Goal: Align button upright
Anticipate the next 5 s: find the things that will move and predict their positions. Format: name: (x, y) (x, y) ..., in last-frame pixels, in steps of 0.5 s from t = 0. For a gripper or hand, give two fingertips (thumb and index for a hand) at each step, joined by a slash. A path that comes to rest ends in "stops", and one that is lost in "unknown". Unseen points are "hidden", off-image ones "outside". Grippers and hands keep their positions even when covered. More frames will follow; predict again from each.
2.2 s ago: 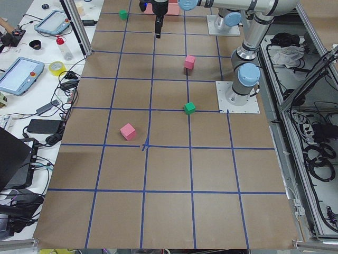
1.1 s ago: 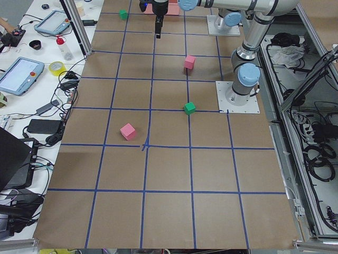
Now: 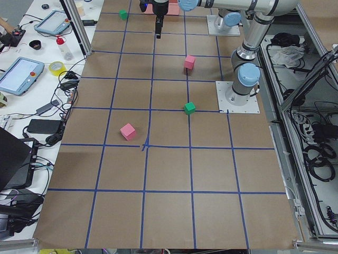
robot's right gripper: outside outside outside outside outside (160, 3)/outside (162, 6)/(163, 0) (162, 7)/(164, 2) (162, 6)/(163, 3) outside outside

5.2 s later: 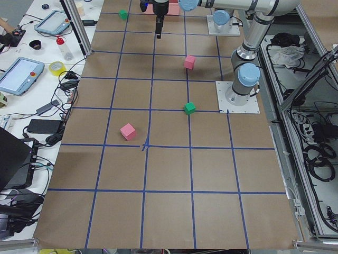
yellow-capped push button: hidden (145, 8) (143, 24) (141, 40) (140, 51) (140, 53) stops
robot's left gripper: (159, 39)/(161, 28) (159, 39)/(161, 28) (159, 39)/(161, 29) (159, 39)/(161, 29) (159, 39)/(161, 29) (159, 39)/(161, 29) (159, 39)/(161, 29) (162, 43)/(163, 32) (164, 46)/(165, 36) (160, 50)/(162, 40) (157, 55)/(159, 46)
robot's right gripper: outside (145, 7)/(145, 3) (140, 30)/(139, 27) (139, 47)/(137, 44) (141, 53)/(139, 50) (141, 55)/(139, 52) (141, 53)/(139, 47) (149, 39)/(146, 32) (152, 19)/(150, 13) (155, 1)/outside outside

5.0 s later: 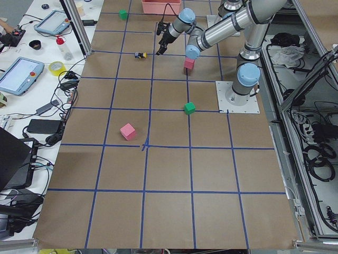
robot's left gripper: (157, 55)/(159, 45) (153, 60)/(155, 50) (149, 61)/(151, 52) (149, 60)/(150, 50) (144, 57)/(146, 49) (144, 57)/(146, 50) (145, 59)/(147, 51) (144, 59)/(146, 52) (144, 59)/(145, 54) (143, 57)/(145, 53) (140, 52)/(141, 48)

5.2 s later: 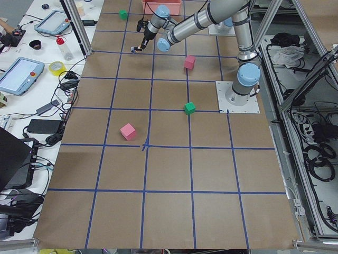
yellow-capped push button: (136, 49) (138, 48) (139, 48) (144, 47) (149, 47) (151, 47) (152, 48) stops
human hand: (14, 33)/(18, 31) (14, 33)/(18, 31) (14, 33)/(18, 31) (16, 29)/(20, 26) (17, 26)/(21, 21) (16, 27)/(20, 23) (13, 31)/(17, 29) stops
robot's left gripper: (140, 51)/(141, 47) (142, 47)/(142, 43) (143, 48)/(143, 43) (144, 53)/(144, 48) (150, 51)/(149, 46) (153, 44)/(150, 40) (154, 47)/(151, 43) (155, 48)/(152, 44) (155, 49)/(152, 44) (153, 47)/(147, 38) (150, 41)/(149, 30)

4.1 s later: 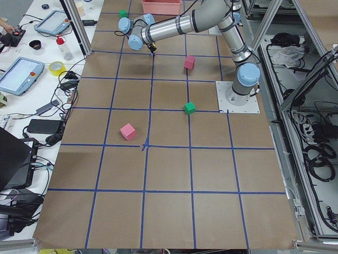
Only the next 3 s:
human hand: (12, 33)/(16, 31) (12, 33)/(16, 31) (12, 33)/(16, 31) (12, 33)/(16, 31) (9, 33)/(14, 31) (6, 34)/(10, 32) (4, 34)/(7, 32)
robot's left gripper: (155, 49)/(151, 43) (152, 46)/(147, 36) (150, 38)/(150, 27) (157, 36)/(158, 27) (159, 38)/(161, 28) stops

